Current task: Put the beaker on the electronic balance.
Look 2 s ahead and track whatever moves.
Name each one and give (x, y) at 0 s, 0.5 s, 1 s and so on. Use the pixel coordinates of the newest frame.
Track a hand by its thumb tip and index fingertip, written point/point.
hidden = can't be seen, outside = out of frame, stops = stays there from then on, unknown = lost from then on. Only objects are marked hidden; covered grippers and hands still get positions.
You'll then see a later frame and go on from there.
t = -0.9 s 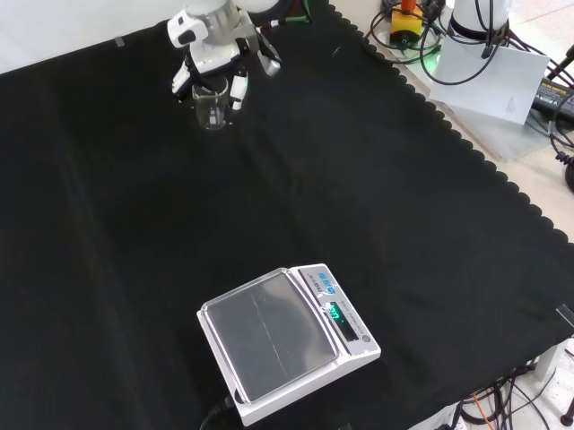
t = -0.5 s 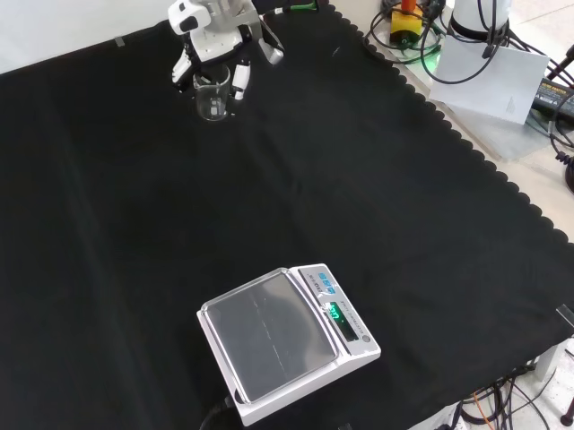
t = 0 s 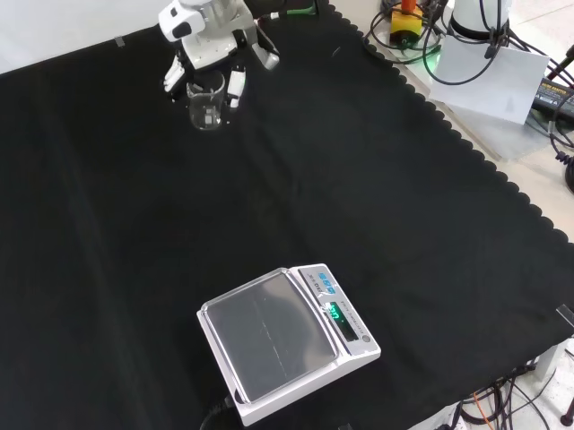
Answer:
clear glass beaker: (206, 100) (198, 149) (209, 217) (258, 273) (287, 306)
white robot hand: (226, 116)/(183, 98) (223, 163)/(174, 148) (236, 228)/(183, 223) (286, 277)/(235, 288) (316, 307)/(266, 327)

